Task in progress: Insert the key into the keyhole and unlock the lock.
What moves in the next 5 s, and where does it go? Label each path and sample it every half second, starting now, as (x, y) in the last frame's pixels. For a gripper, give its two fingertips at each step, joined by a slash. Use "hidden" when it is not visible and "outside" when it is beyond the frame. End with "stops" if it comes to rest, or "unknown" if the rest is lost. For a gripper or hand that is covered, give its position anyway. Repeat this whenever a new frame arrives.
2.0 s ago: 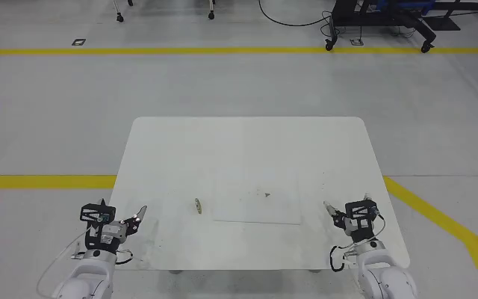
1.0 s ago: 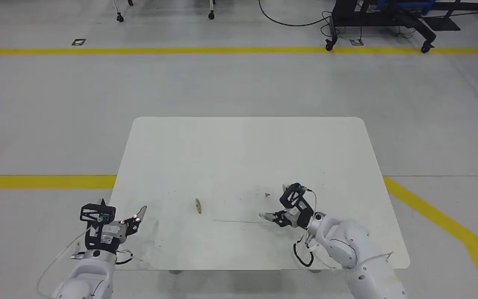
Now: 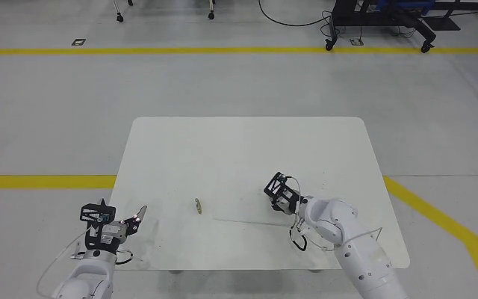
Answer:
small silver key: hidden (270, 185) (271, 185) (266, 184) (261, 186) (246, 193) (241, 198) (240, 199) (239, 200) (236, 207) (233, 216)
robot's left gripper: (100, 202)/(148, 208) (100, 202)/(148, 208) (100, 202)/(148, 208) (107, 197)/(155, 204) (168, 205)/(187, 214) (224, 212)/(219, 217) (236, 204)/(239, 207) (236, 204)/(239, 205) (238, 202)/(238, 202) (231, 208)/(231, 208) (230, 220)/(230, 220)
robot's right gripper: (265, 193)/(266, 193) (268, 182)/(268, 182) (269, 180)/(270, 180) (269, 181)/(269, 181) (261, 182)/(261, 182) (247, 187)/(247, 187) (242, 192)/(242, 192) (239, 193)/(239, 193) (237, 196)/(237, 196) (237, 206)/(239, 201) (236, 220)/(239, 213)

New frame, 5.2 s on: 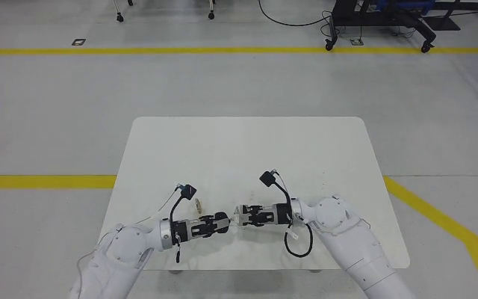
small silver key: (232, 220) (235, 212) (243, 200) (262, 181) (265, 177) (265, 177) (265, 177) (265, 177) (264, 177) (259, 176) (253, 175)
brass padlock: (198, 206) hidden hidden (198, 206) hidden hidden (205, 202) (204, 199) (209, 201) (217, 200) (223, 198)
robot's left gripper: (230, 221)/(231, 221) (230, 220)/(231, 220) (179, 198)/(189, 201) (173, 206)/(206, 211) (189, 200)/(209, 201) (198, 200)/(205, 201) (204, 200)/(204, 200) (202, 195)/(202, 196) (205, 204)/(205, 204) (217, 196)/(217, 196) (218, 196)/(218, 196)
robot's right gripper: (232, 220)/(234, 217) (234, 220)/(234, 220) (257, 190)/(257, 190) (267, 180)/(267, 180) (267, 180)/(267, 180) (267, 180)/(267, 180) (267, 180)/(267, 180) (267, 180)/(267, 180) (267, 180)/(267, 180) (263, 174)/(263, 174) (259, 174)/(259, 174)

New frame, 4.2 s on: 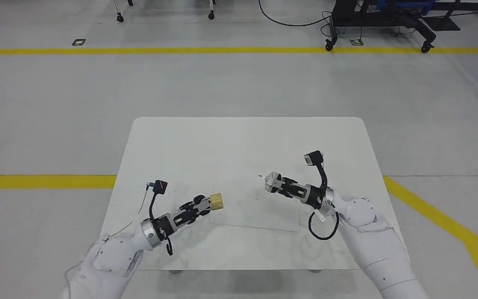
small silver key: (263, 177) (257, 176) (251, 174) (246, 173) (247, 172) (248, 172) (248, 173) (247, 178) (261, 174) (261, 174) (259, 182)
brass padlock: (214, 202) (220, 199) (226, 196) (231, 195) (234, 195) (236, 196) (237, 196) (234, 196) (229, 191) (232, 202) (223, 179)
robot's left gripper: (210, 200)/(210, 200) (218, 196)/(218, 196) (220, 195)/(220, 195) (228, 194)/(228, 194) (236, 197)/(236, 197) (237, 195)/(237, 195) (233, 191)/(233, 191) (234, 185)/(234, 185) (233, 184)/(233, 184) (235, 194)/(235, 194) (232, 172)/(232, 172)
robot's right gripper: (265, 180)/(265, 180) (263, 173)/(263, 173) (255, 173)/(255, 173) (246, 177)/(246, 177) (244, 178)/(244, 178) (245, 180)/(245, 180) (246, 176)/(246, 176) (239, 191)/(239, 191) (264, 178)/(264, 178) (263, 178)/(263, 178) (261, 186)/(261, 186)

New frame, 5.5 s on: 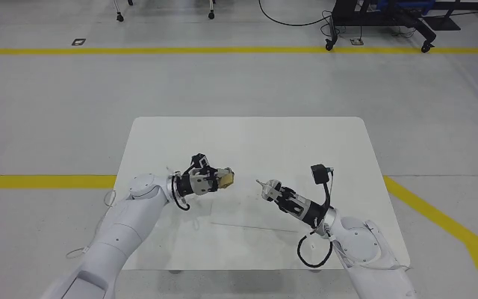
small silver key: (260, 183) (260, 179) (259, 175) (255, 171) (252, 168) (253, 167) (251, 170) (248, 169) stops
brass padlock: (226, 179) (232, 170) (239, 161) (245, 155) (248, 152) (245, 153) (244, 154) (242, 157) stops
robot's left gripper: (235, 173)/(235, 173) (245, 153)/(245, 153) (244, 153)/(244, 152) (251, 150)/(251, 149) (250, 145)/(250, 145) (250, 147)/(250, 147) (248, 149)/(248, 148) (245, 150)/(245, 150) (245, 153)/(245, 153) stops
robot's right gripper: (262, 187)/(262, 187) (260, 178)/(260, 178) (265, 173)/(265, 173) (250, 177)/(250, 177) (254, 171)/(254, 171) (255, 170)/(255, 170) (253, 172)/(253, 172) (249, 172)/(249, 172) (248, 171)/(248, 171) stops

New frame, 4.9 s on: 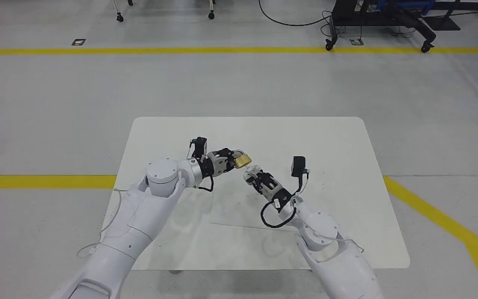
small silver key: (247, 166) (247, 166) (247, 165) (247, 163) (248, 164) (249, 165) (250, 167) (251, 167) (251, 167) (253, 166) (257, 165)
brass padlock: (242, 159) (243, 159) (242, 157) (241, 154) (242, 154) (244, 156) (245, 157) (246, 158) (246, 157) (248, 157) (253, 156)
robot's left gripper: (245, 155)/(245, 154) (245, 154)/(245, 154) (244, 153)/(244, 153) (242, 146)/(242, 146) (251, 150)/(251, 149) (254, 154)/(254, 153) (255, 156)/(255, 156) (249, 152)/(249, 152) (248, 152)/(248, 151) (256, 150)/(256, 150) (259, 149)/(259, 149)
robot's right gripper: (247, 167)/(247, 168) (247, 167)/(247, 167) (246, 161)/(247, 174) (254, 168)/(247, 192) (253, 182)/(253, 182) (252, 180)/(252, 181) (252, 178)/(252, 178) (260, 169)/(253, 191) (266, 166)/(254, 199) (269, 168)/(258, 183) (265, 164)/(255, 177)

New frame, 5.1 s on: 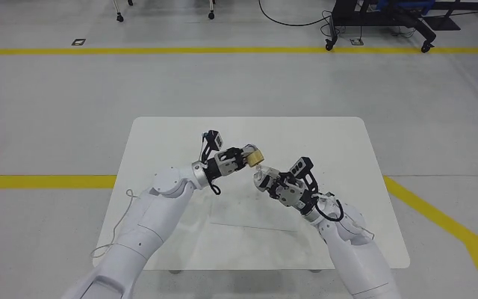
small silver key: (258, 165) (256, 165) (256, 161) (262, 162) (266, 164) (268, 165) (271, 165) (272, 163) (261, 160) (247, 185) (237, 203)
brass padlock: (254, 155) (253, 154) (252, 151) (255, 153) (260, 155) (262, 155) (265, 156) (264, 155) (251, 154) (239, 178) (234, 194)
robot's left gripper: (258, 149)/(258, 148) (257, 147)/(257, 147) (255, 146)/(255, 145) (256, 144)/(256, 144) (263, 148)/(263, 148) (264, 149)/(265, 149) (265, 149)/(265, 149) (264, 149)/(264, 149) (247, 145)/(247, 145) (231, 171)/(231, 171) (233, 191)/(233, 191)
robot's right gripper: (262, 165)/(255, 174) (255, 167)/(255, 167) (262, 161)/(262, 162) (269, 160)/(261, 169) (274, 158)/(259, 178) (268, 163)/(265, 167) (271, 164)/(271, 164) (274, 162)/(274, 163) (297, 150)/(266, 180) (301, 148)/(265, 182) (323, 151)/(290, 173)

